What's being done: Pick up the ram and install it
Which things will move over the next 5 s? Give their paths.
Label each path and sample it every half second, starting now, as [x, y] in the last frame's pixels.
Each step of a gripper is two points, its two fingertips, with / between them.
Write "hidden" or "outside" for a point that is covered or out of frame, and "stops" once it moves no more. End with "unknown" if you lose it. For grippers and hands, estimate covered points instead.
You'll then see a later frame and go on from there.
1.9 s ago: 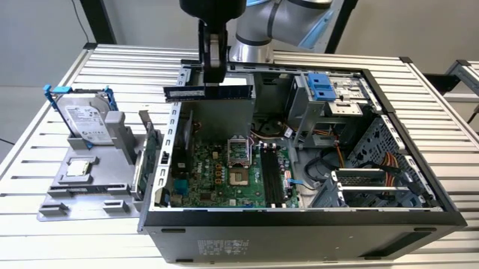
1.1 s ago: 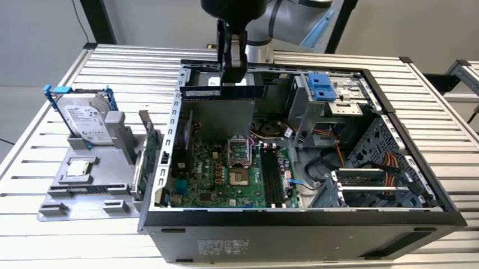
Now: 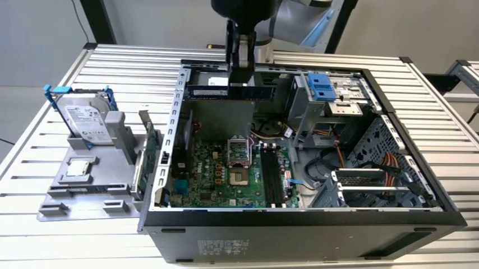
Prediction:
dark blue RAM stick: [231, 93] [241, 93] [249, 93] [257, 94] [264, 94] [265, 96] [265, 97] stops
gripper: [235, 93]/[235, 93] [245, 93]/[245, 93] [254, 94]/[254, 94] [262, 94]/[262, 94] [267, 94]/[267, 94] [267, 96]/[267, 96] stops

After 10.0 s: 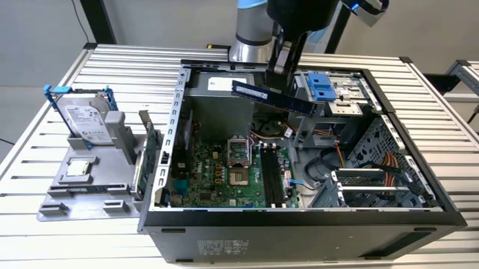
dark blue RAM stick: [273, 99] [275, 98] [277, 98] [279, 98] [281, 98] [283, 98] [285, 98] [287, 98] [290, 98] [292, 98] [294, 98]
gripper: [275, 99]/[275, 99] [277, 99]/[277, 99] [278, 99]/[278, 99] [280, 99]/[280, 99] [283, 99]/[283, 99] [285, 99]/[285, 99] [287, 99]/[287, 99] [289, 99]/[289, 99] [291, 99]/[291, 99] [294, 99]/[294, 99] [296, 99]/[296, 99]

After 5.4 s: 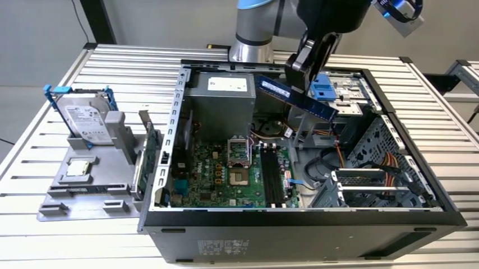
dark blue RAM stick: [296, 98] [299, 98] [301, 98] [303, 98] [304, 98] stops
gripper: [297, 99]/[297, 99] [299, 99]/[299, 99] [301, 99]/[301, 99] [303, 99]/[303, 99] [305, 99]/[305, 99] stops

